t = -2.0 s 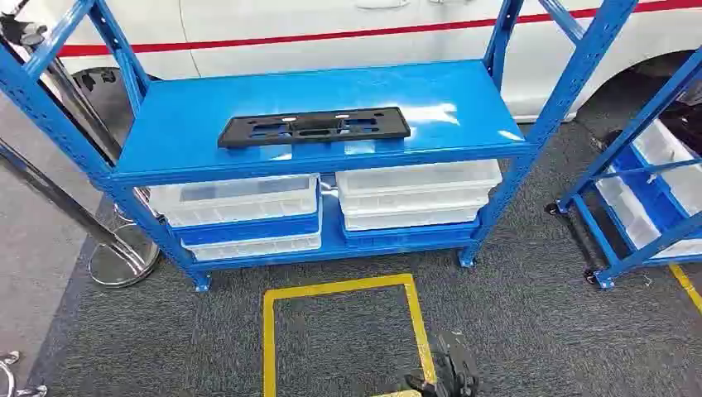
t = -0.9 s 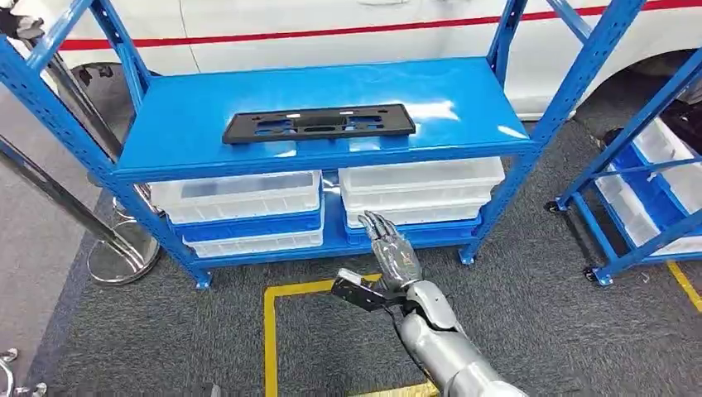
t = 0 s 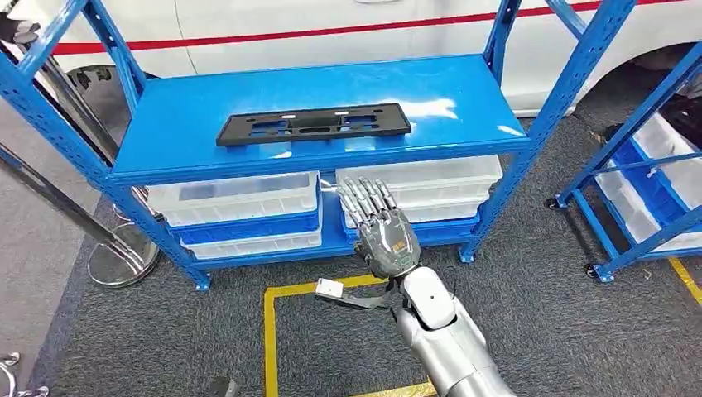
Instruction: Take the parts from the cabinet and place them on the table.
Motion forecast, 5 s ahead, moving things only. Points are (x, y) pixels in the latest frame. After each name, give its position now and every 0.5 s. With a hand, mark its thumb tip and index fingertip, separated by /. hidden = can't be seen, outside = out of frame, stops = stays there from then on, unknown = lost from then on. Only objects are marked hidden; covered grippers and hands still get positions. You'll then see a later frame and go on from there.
black license plate holder: (314, 124) (317, 123) (314, 126) (315, 128) (313, 134) (311, 146) (305, 168) (298, 198) (288, 222) (293, 228) (288, 233)
right robot hand: (321, 183)/(336, 186) (343, 219)/(343, 199) (367, 247)/(356, 207) (376, 255)/(369, 201) (378, 258)/(375, 199) (382, 258)/(379, 198) (381, 258)/(379, 200) (380, 259)/(380, 200) (386, 257)/(390, 196) (390, 254)/(398, 194) (383, 259)/(390, 198)

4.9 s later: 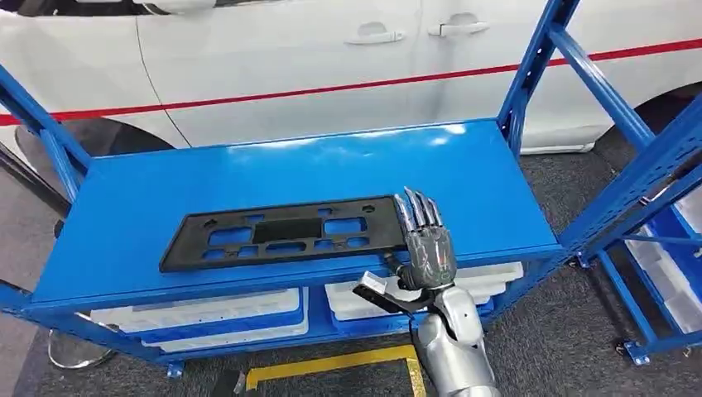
black license plate holder: (284, 232) (298, 236) (286, 239) (291, 237) (288, 238) (272, 242) (283, 271) (305, 298) (293, 300) (278, 310) (273, 318)
right robot hand: (387, 257)/(396, 196) (371, 265)/(373, 203) (360, 271)/(360, 208) (363, 257)/(358, 232) (366, 258)/(360, 240) (375, 246)/(368, 226) (373, 239)/(367, 219) (365, 240)/(360, 224) (354, 245)/(347, 229) (343, 252)/(332, 238) (341, 259)/(331, 244)

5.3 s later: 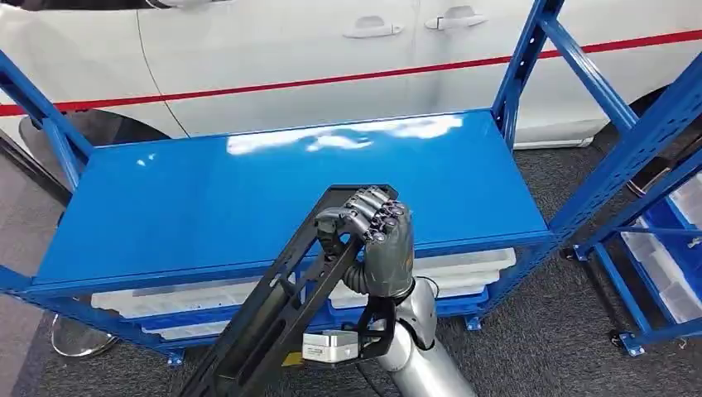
black license plate holder: (270, 322) (271, 325) (270, 323) (272, 319) (275, 311) (265, 299) (254, 287) (267, 289) (268, 291) stops
right robot hand: (339, 263)/(330, 248) (340, 264)/(332, 251) (338, 262)/(329, 247) (334, 256)/(322, 240) (337, 245)/(327, 228) (345, 220)/(337, 202) (353, 195)/(348, 177) (351, 199)/(344, 179) (350, 202)/(343, 181) (348, 203)/(341, 182) (344, 205)/(337, 185)

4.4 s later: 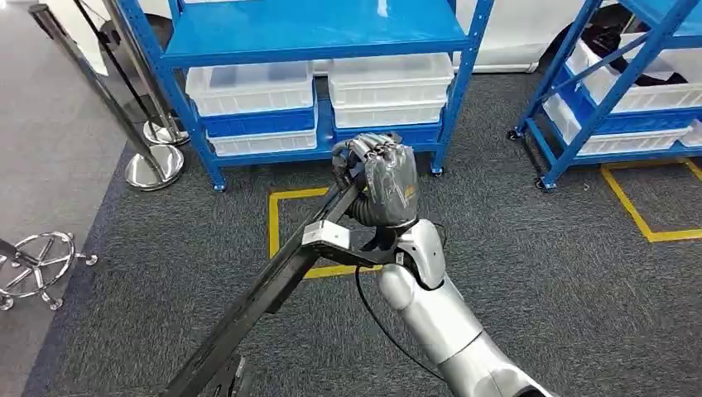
black license plate holder: (267, 294) (269, 296) (272, 298) (276, 300) (280, 301) (281, 303) (285, 308) stops
right robot hand: (349, 203)/(342, 182) (345, 205)/(338, 184) (341, 206)/(334, 186) (339, 209)/(330, 190) (339, 210)/(330, 193) (341, 212)/(331, 194) (345, 218)/(334, 200) (349, 221)/(339, 203) stops
left robot hand: (250, 381)/(244, 360) (251, 381)/(244, 361) (252, 381)/(244, 361) (253, 383)/(245, 367) (254, 386)/(247, 374) outside outside outside outside outside outside

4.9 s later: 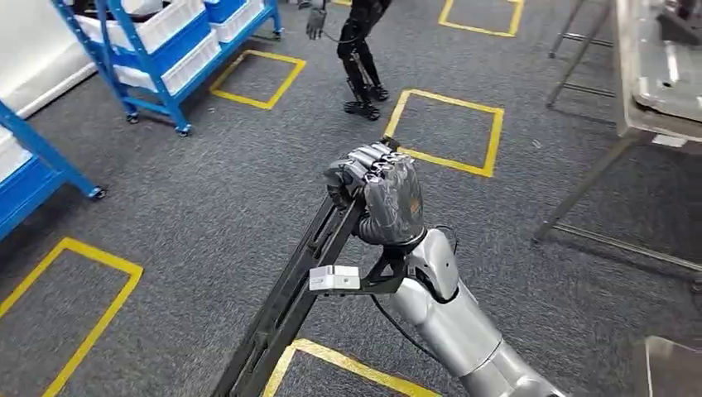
black license plate holder: (288, 307) (290, 305) (291, 303) (292, 302) (297, 296) (302, 291) (306, 286) (312, 283) (320, 278) (329, 273) (346, 258)
right robot hand: (351, 219)/(339, 202) (354, 220)/(342, 203) (356, 222)/(344, 203) (359, 223)/(347, 204) (365, 216)/(353, 197) (371, 212)/(359, 194) (376, 208)/(364, 190) (383, 207)/(372, 188) (395, 203)/(385, 182) (413, 194)/(406, 172) (432, 185)/(429, 163)

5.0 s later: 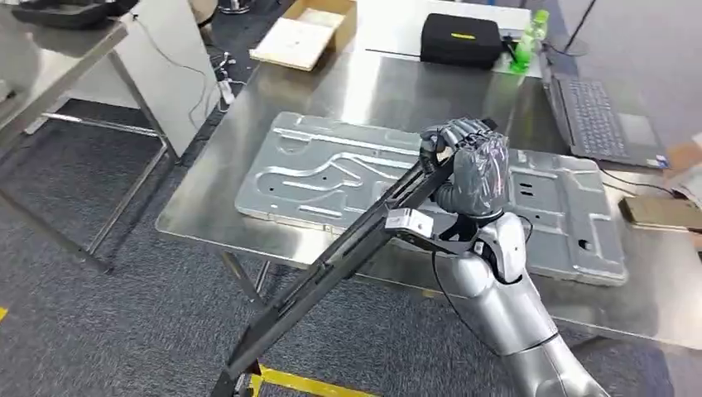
black license plate holder: (346, 258) (377, 225) (408, 192) (414, 196) (420, 199) (421, 204) (418, 209) (420, 209) (424, 208) (430, 206) (436, 204)
right robot hand: (432, 185)/(429, 163) (464, 162)/(458, 140) (496, 138)/(487, 116) (499, 146)/(490, 124) (502, 153)/(492, 132) (501, 155)/(491, 135) (497, 155)/(487, 134) (499, 155)/(489, 134) (505, 155)/(494, 135) (511, 155)/(500, 135) (517, 156)/(507, 136)

